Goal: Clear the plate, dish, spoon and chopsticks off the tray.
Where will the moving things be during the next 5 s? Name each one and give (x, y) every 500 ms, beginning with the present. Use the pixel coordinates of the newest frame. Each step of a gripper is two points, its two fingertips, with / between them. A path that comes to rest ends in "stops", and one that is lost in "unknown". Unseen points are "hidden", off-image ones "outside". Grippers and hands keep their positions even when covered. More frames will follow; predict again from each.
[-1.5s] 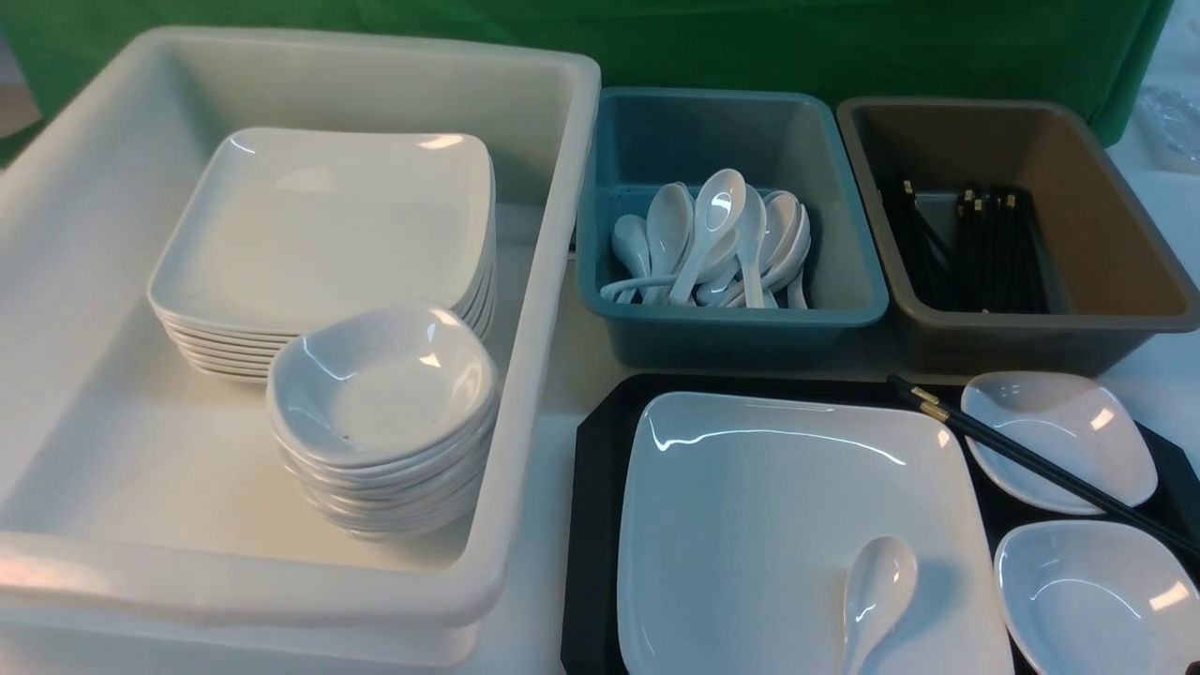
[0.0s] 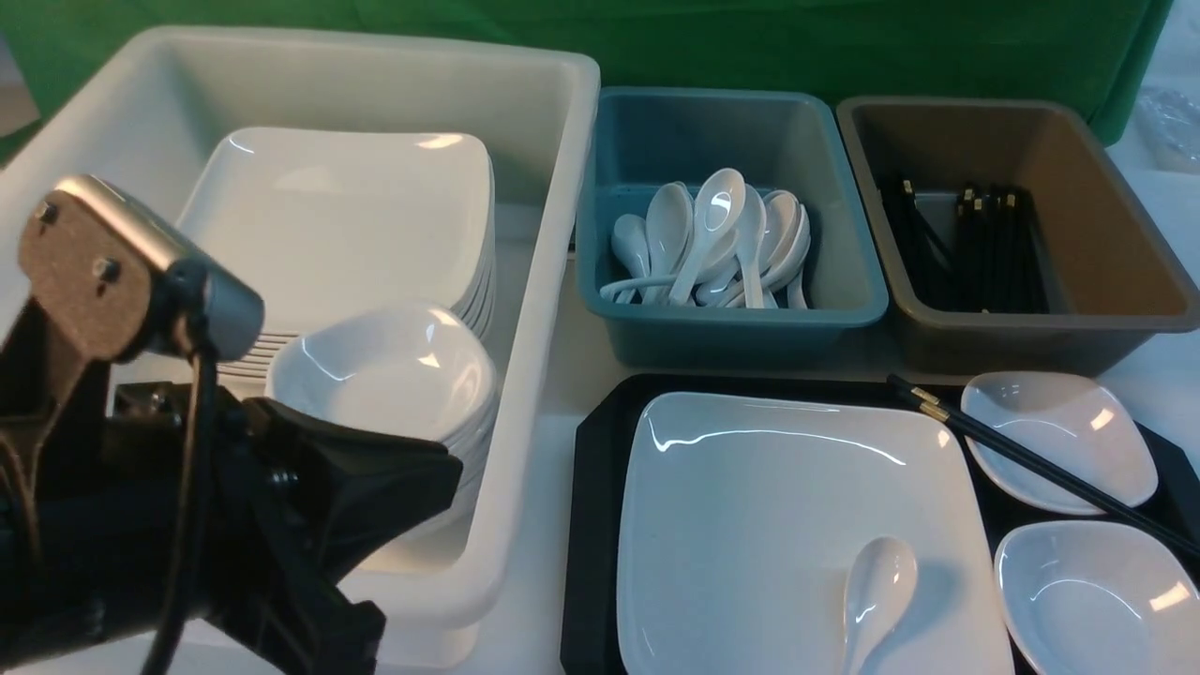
black chopsticks: (1052, 471) (1052, 471) (1052, 471) (1052, 471) (1058, 459) (1072, 457) (1071, 385) (1044, 191) (1033, 181) (994, 251) (994, 251)
robot's left gripper: (438, 472)/(441, 474) (432, 493)/(435, 496) (306, 489)/(309, 494) (149, 577)/(152, 584) (150, 581)/(152, 588) (151, 584)/(153, 591) (141, 532)/(144, 538) (61, 330)/(64, 336) (45, 304)/(49, 310) (79, 389)/(83, 395) (76, 396)/(80, 402)
robot's right gripper: outside outside (1120, 479)/(1154, 459) (1054, 474)/(1109, 444) (1035, 471)/(1085, 442) (1042, 486)/(1080, 464) (1068, 457)/(1078, 446) (1008, 189)/(1023, 190) (998, 153)/(1044, 171) (1081, 142)/(1115, 137) outside/(1134, 667)

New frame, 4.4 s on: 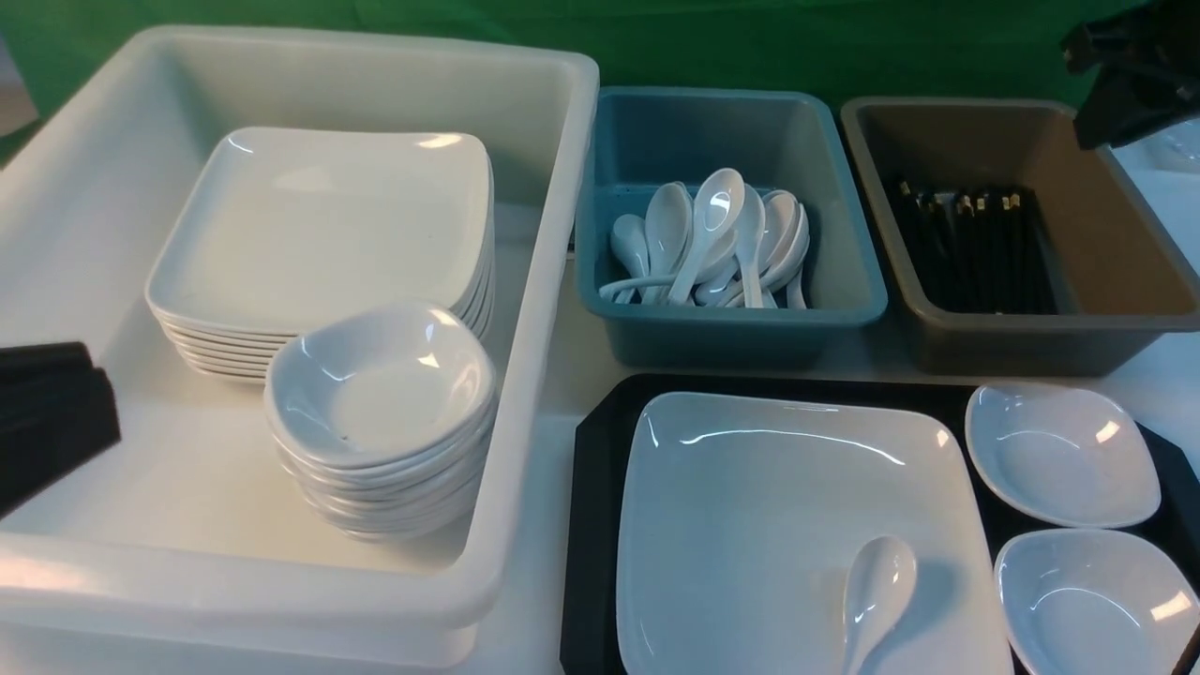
small white dish: (1104, 609) (1104, 609) (1104, 609) (974, 511) (843, 413) (713, 315) (528, 344) (380, 369) stops
robot's left gripper: (83, 391)/(87, 397) (77, 399)/(81, 405) (76, 395)/(80, 401) (76, 395)/(80, 401) (78, 400)/(82, 406) outside outside outside (135, 422)/(139, 427) (215, 388)/(218, 393) (216, 417)/(219, 422)
robot's right gripper: (1080, 127)/(1109, 125) outside/(1135, 623) outside/(1080, 655) outside/(1063, 672) outside (658, 395)/(665, 379) (344, 425)/(347, 412) (382, 447)/(392, 342) (858, 309)/(877, 280) (1031, 520)/(1080, 472) (1011, 531)/(1048, 490)

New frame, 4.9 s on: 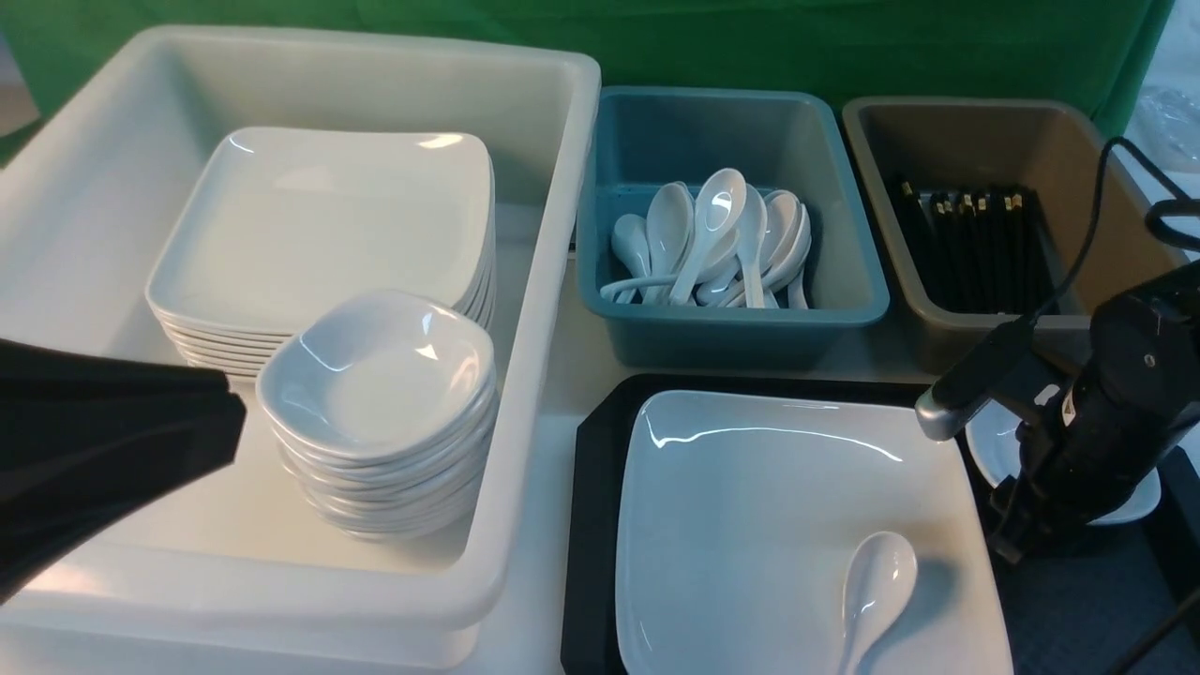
small white dish: (1063, 452) (1090, 476) (877, 445) (505, 378) (361, 355) (370, 363) stops
white soup spoon: (874, 604) (884, 605) (887, 604) (884, 603) (883, 602) (883, 602) (883, 602) (883, 602) (887, 601) (843, 541) (748, 256)
robot's left gripper: (216, 411)/(219, 416) (217, 435)/(220, 440) (200, 414)/(204, 419) outside outside (217, 433)/(221, 437) (729, 619)/(731, 622) (837, 633)/outside (810, 623)/(844, 668) (853, 503)/(863, 515) (719, 103)/(731, 111)
robot's right gripper: (1012, 536)/(1054, 493) (1020, 511)/(1037, 490) (980, 410)/(988, 402) (356, 379)/(359, 365) (372, 438)/(377, 358) (755, 284)/(777, 248) outside outside outside outside outside

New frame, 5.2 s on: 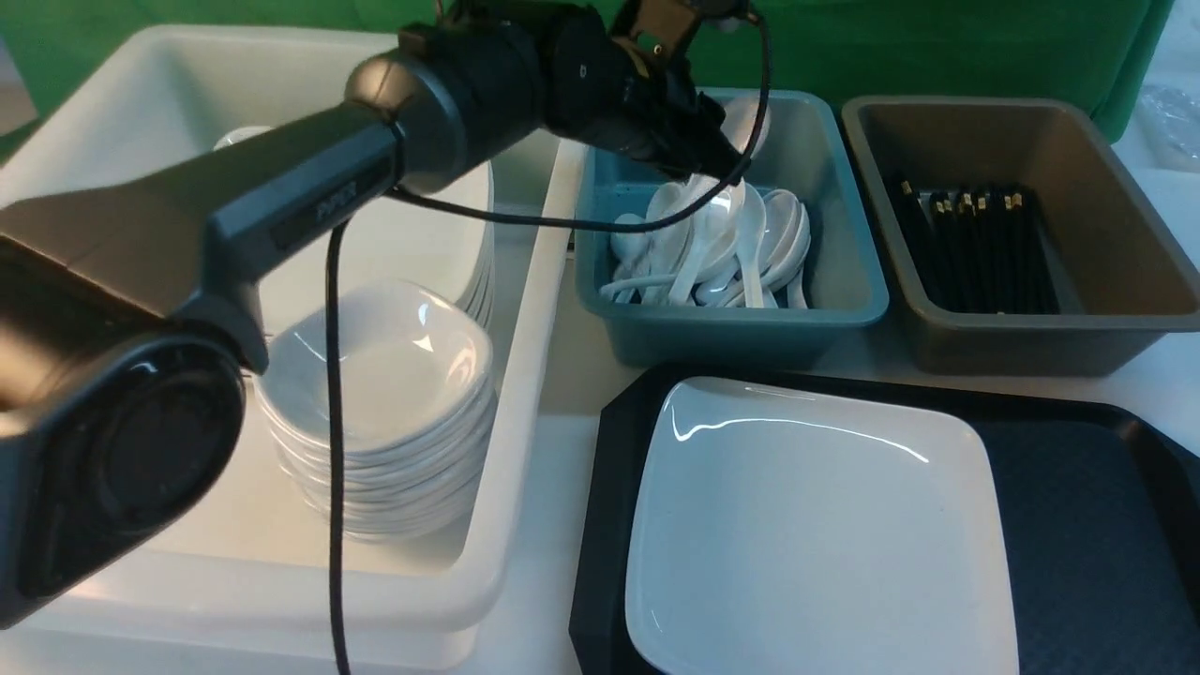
white soup spoon: (716, 161) (690, 232) stops
white square plate: (821, 546) (821, 546) (820, 544) (816, 541) (816, 536) (825, 518) (867, 442) (705, 348) (464, 255) (306, 187) (313, 181)
robot's left gripper: (688, 126)/(715, 143) (649, 116)/(684, 147) (676, 598)/(667, 630) (672, 620)/outside (669, 596)/(640, 656) (676, 614)/(667, 635) (740, 510)/(739, 518) (585, 229)/(587, 238) (288, 188)/(292, 194) (347, 222)/(350, 226) (377, 229)/(398, 246)

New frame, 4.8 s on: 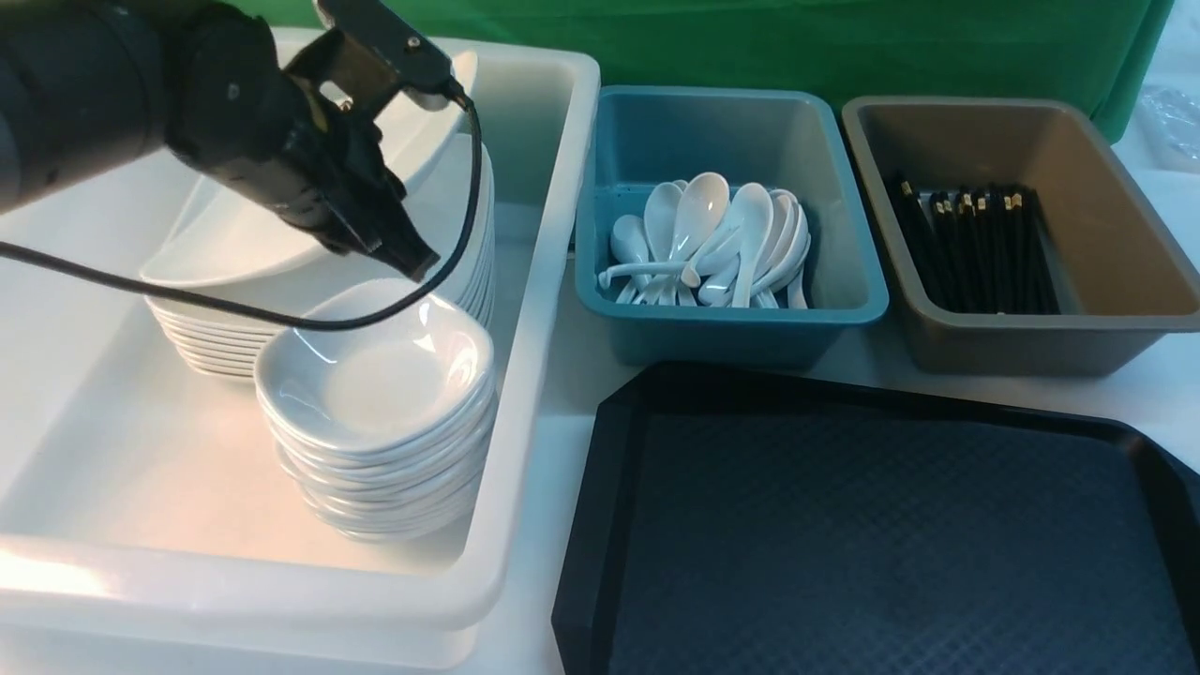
white square plate: (311, 174) (315, 194) (318, 218) stops
robot's left gripper: (375, 220)/(385, 228) (397, 207)/(434, 235) (420, 194)/(460, 218) outside (88, 215)/(90, 216) outside (55, 491)/(57, 492) (55, 491)/(57, 493) (57, 493)/(60, 494) (57, 493)/(59, 494) outside

